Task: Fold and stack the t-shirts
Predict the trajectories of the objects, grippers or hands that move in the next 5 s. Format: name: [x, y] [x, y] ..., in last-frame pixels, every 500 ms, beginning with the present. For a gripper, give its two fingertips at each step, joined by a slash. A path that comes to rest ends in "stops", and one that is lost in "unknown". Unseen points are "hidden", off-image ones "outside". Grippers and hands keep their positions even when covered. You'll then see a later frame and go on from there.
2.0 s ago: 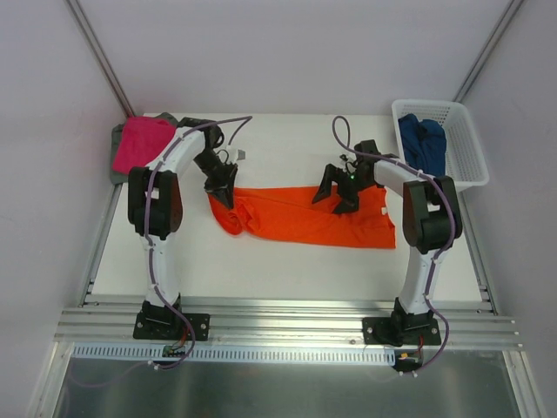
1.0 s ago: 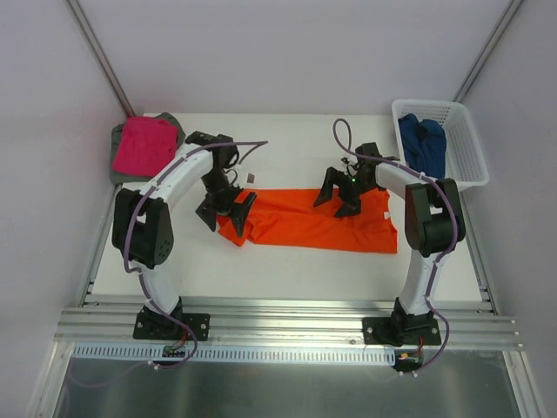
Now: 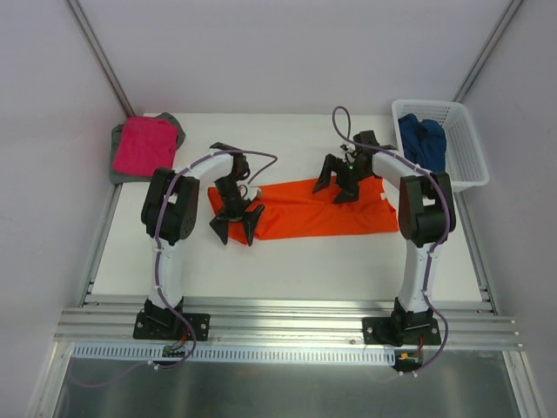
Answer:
robot's left gripper: [227, 244]/[251, 245] [242, 243]/[249, 243] [230, 234]/[230, 234] [210, 206]/[218, 208] [202, 211]/[223, 218] [215, 208]/[231, 211] [220, 207]/[221, 207] [221, 202]/[222, 202] [221, 207]/[222, 207] [217, 211]/[218, 211] [206, 212]/[207, 212]
robot's right gripper: [314, 192]/[333, 202] [314, 192]/[333, 203] [315, 192]/[334, 203] [316, 197]/[335, 208] [318, 200]/[337, 211] [319, 204]/[338, 215] [320, 206]/[339, 215] [304, 222]/[326, 224] [310, 228]/[334, 234] [311, 213]/[334, 221] [310, 213]/[333, 220]

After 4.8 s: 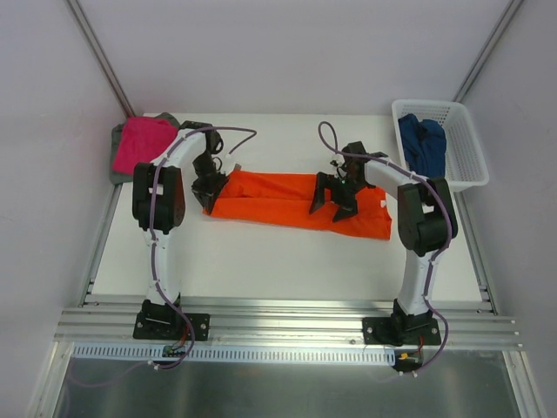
orange t-shirt: [300, 203] [299, 202] [297, 201] [297, 201] [296, 205] [289, 204] stops
robot's left gripper: [209, 213]/[209, 214] [193, 204]/[214, 216] [212, 165]/[231, 174] [222, 187]/[235, 191] [221, 197]/[222, 197] [213, 194]/[215, 194] [208, 188]/[209, 189] [201, 190]/[202, 191] [196, 197]/[206, 201] [201, 201]/[204, 203] [202, 204]/[202, 204]

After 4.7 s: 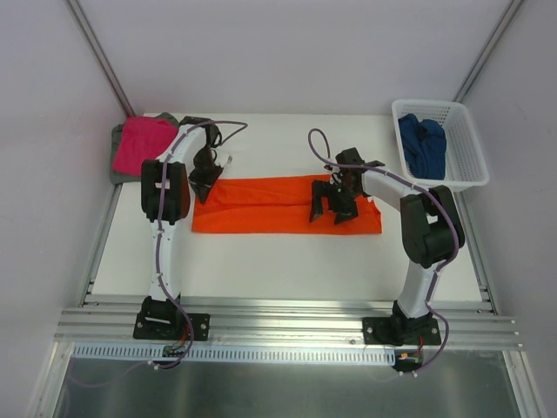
robot's left gripper: [203, 203]/[204, 204] [198, 203]/[199, 203] [182, 198]/[205, 208] [189, 221]/[207, 226] [197, 229]/[214, 229] [195, 223]/[212, 223] [204, 219]/[206, 219] [201, 207]/[202, 207] [199, 201]/[206, 202] [196, 211]/[214, 211] [198, 191]/[214, 192]
robot's right gripper: [311, 221]/[335, 223] [311, 221]/[335, 223] [311, 221]/[335, 223] [311, 221]/[335, 223] [311, 223]/[335, 225] [311, 225]/[335, 227] [310, 226]/[334, 228] [310, 239]/[333, 240] stops

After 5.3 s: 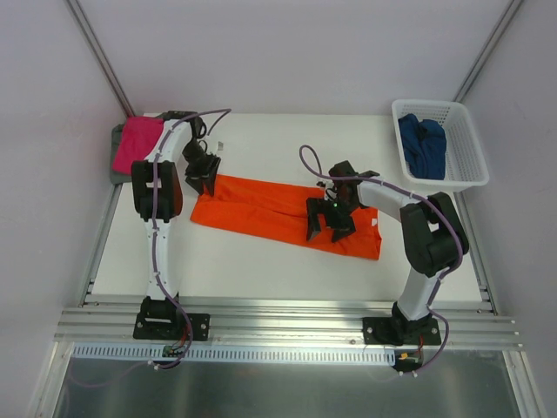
robot's left gripper: [204, 195]/[212, 196] [209, 199]/[210, 199] [204, 189]/[205, 189] [187, 188]/[213, 191] [216, 172]/[240, 178] [234, 200]/[256, 202] [233, 210]/[255, 209] [236, 236]/[259, 231] [258, 257]/[281, 262] [249, 226]/[271, 237] [239, 232]/[262, 240]
robot's right gripper: [308, 241]/[332, 241] [308, 241]/[332, 241] [308, 241]/[332, 241] [310, 240]/[334, 238] [314, 213]/[339, 211] [327, 209]/[353, 211] [326, 204]/[350, 208] [318, 171]/[340, 177] [309, 152]/[328, 160] [314, 169]/[335, 177] [318, 180]/[341, 188]

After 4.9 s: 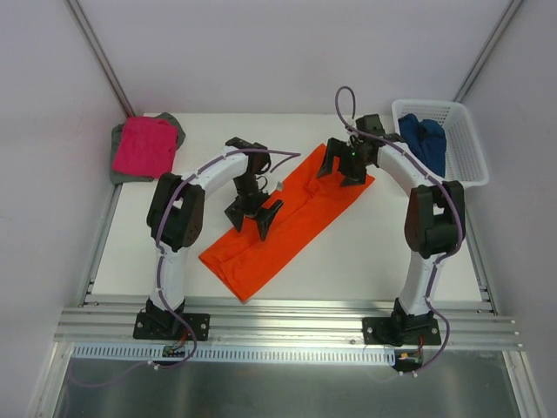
orange t-shirt: [285, 222] [285, 222] [283, 221] [285, 219] [290, 220] [293, 220] [293, 220] [292, 214] [290, 207] [292, 201] [292, 201]
robot's left gripper: [240, 231]/[263, 240] [235, 239]/[258, 241] [235, 248]/[259, 245] [249, 258]/[272, 258] [261, 260]/[283, 263] [242, 234]/[264, 245] [235, 246]/[257, 253] [236, 256]/[258, 261] stops
robot's right gripper: [318, 177]/[340, 185] [317, 187]/[339, 195] [311, 177]/[332, 186] [304, 159]/[323, 169] [302, 155]/[320, 164] [314, 174]/[338, 180] [313, 190]/[336, 197] [304, 186]/[326, 194] [298, 173]/[318, 182] [299, 164]/[319, 173] [307, 181]/[330, 188]

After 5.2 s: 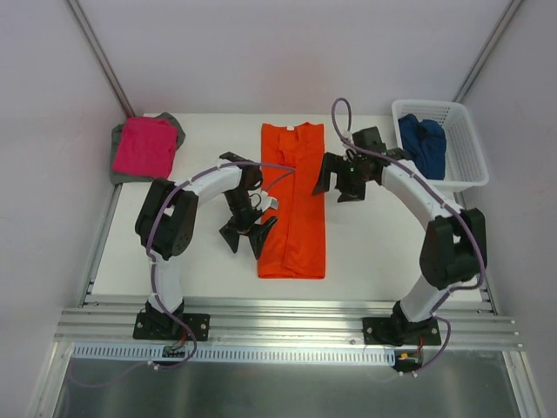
robot's left gripper: [236, 253]/[258, 258] [238, 256]/[257, 255] [244, 267]/[257, 264] [250, 282]/[258, 282] [247, 261]/[256, 263] [253, 257]/[261, 259] [252, 261]/[261, 263] [254, 267]/[262, 269] [263, 268]/[266, 269] [257, 266]/[269, 269] [257, 268]/[270, 271]
robot's right gripper: [314, 194]/[338, 201] [327, 258]/[344, 262] [318, 264]/[330, 267] [320, 268]/[334, 270] [326, 260]/[341, 261] [320, 257]/[335, 257] [316, 264]/[331, 265] [317, 272]/[332, 273] [318, 272]/[326, 273] stops

